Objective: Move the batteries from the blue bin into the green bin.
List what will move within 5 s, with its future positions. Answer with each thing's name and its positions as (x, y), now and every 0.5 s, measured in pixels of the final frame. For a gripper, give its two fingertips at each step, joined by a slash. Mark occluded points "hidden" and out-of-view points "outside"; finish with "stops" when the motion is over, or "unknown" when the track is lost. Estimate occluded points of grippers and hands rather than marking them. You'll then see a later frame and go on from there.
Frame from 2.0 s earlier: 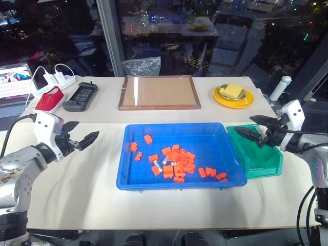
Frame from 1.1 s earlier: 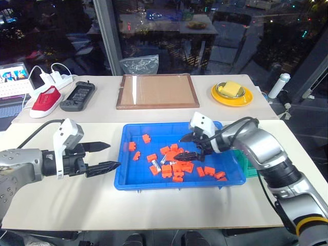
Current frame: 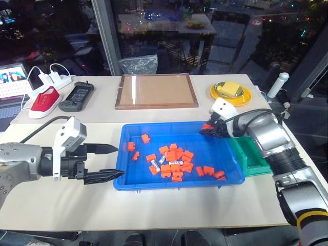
white battery: (176, 163) (175, 163) (175, 163) (175, 167) (174, 167) (175, 167) (175, 167) (174, 167) (182, 155) (228, 124) (259, 130)
orange block: (208, 127) hidden (200, 134) hidden (198, 134) hidden (199, 134) stops
orange block: (171, 156) (171, 156) (170, 155) (187, 140) (207, 143) hidden hidden hidden (208, 144) stops
orange block: (176, 168) (175, 168) (174, 168) (191, 139) (192, 139) hidden hidden hidden (193, 140) stops
orange block: (189, 154) (188, 154) hidden (195, 152) (194, 152) (195, 152) hidden hidden hidden (196, 152) (194, 152)
orange block: (186, 159) (186, 159) hidden (195, 161) (194, 161) hidden hidden hidden hidden (195, 161) (193, 161)
right gripper: (205, 124)/(199, 132) (174, 142)/(169, 159) (171, 149)/(167, 161) (187, 133)/(182, 142) (205, 130)/(197, 139) (179, 149)/(176, 163) (175, 155)/(174, 165) (174, 159)/(173, 168) (181, 152)/(179, 157) (225, 121)/(223, 125) (237, 128)/(235, 136)

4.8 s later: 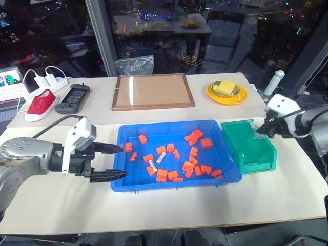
white battery: (259, 130) hidden (239, 144) (238, 143) (238, 144) (241, 145) (241, 144) (239, 143) (236, 140) (233, 138) (233, 138)
white battery: (160, 158) (162, 158) (163, 158) (164, 159) (167, 159) (203, 134) (234, 129) hidden (245, 146) stops
left gripper: (124, 150)/(129, 173) (120, 149)/(127, 171) (115, 147)/(123, 168) (112, 148)/(121, 169) (112, 148)/(120, 170) (115, 145)/(124, 167) (118, 144)/(126, 165) (117, 143)/(125, 164) (114, 143)/(123, 163) (112, 142)/(122, 162) (112, 141)/(121, 161)
right gripper: (258, 128)/(256, 132) (206, 127)/(203, 142) (174, 140)/(171, 159) (163, 151)/(162, 166) (165, 155)/(163, 163) (202, 131)/(199, 136) (233, 126)/(230, 130) (207, 124)/(203, 134) (169, 144)/(162, 154) (157, 162)/(151, 167) (159, 160)/(155, 164)

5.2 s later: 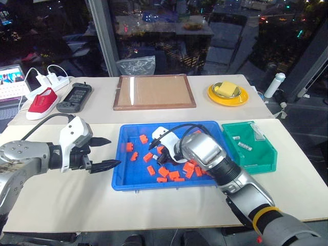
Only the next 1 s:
white battery: (158, 160) (186, 133) (242, 133)
left gripper: (112, 141)/(121, 161) (121, 137)/(130, 158) (137, 130)/(143, 153)
right gripper: (160, 158)/(157, 162) (188, 131)/(183, 135) (244, 132)/(239, 136)

